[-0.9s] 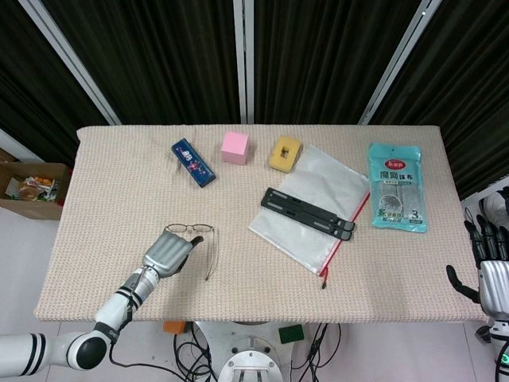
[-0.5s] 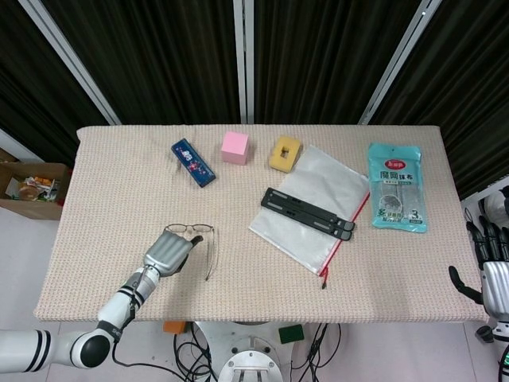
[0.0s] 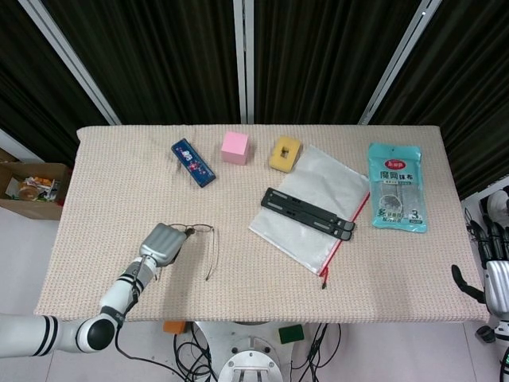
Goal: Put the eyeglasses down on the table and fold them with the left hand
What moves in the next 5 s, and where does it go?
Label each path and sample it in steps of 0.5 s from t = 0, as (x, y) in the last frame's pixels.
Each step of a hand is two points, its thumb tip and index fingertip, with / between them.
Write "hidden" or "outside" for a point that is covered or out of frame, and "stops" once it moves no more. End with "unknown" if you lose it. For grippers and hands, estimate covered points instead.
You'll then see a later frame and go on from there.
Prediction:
wire-framed eyeglasses: (190, 240) (186, 229) (182, 223) (180, 220) (180, 220) (185, 221) stops
left robot hand: (185, 237)/(193, 230) (179, 229)/(185, 222) (173, 230)/(180, 224) (141, 239)/(150, 226) (124, 236)/(135, 207) (152, 238)/(163, 211) (164, 237)/(175, 211) (166, 219)/(177, 187) (205, 241)/(224, 214) (215, 241)/(232, 213) (198, 234)/(210, 207)

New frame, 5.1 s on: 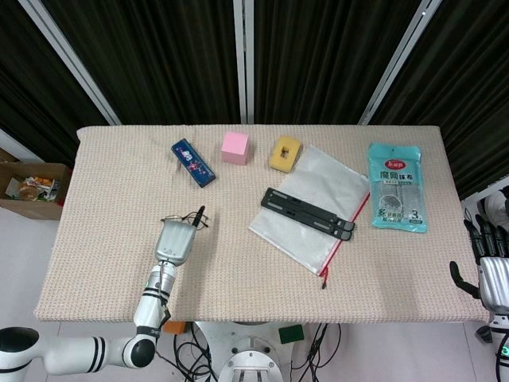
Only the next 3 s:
left robot hand: (192, 233)/(204, 206) (172, 239)/(181, 212) (165, 241)/(173, 216) (169, 243)/(179, 215) (168, 246)/(177, 219) (168, 248)/(177, 221) (155, 251)/(160, 213)

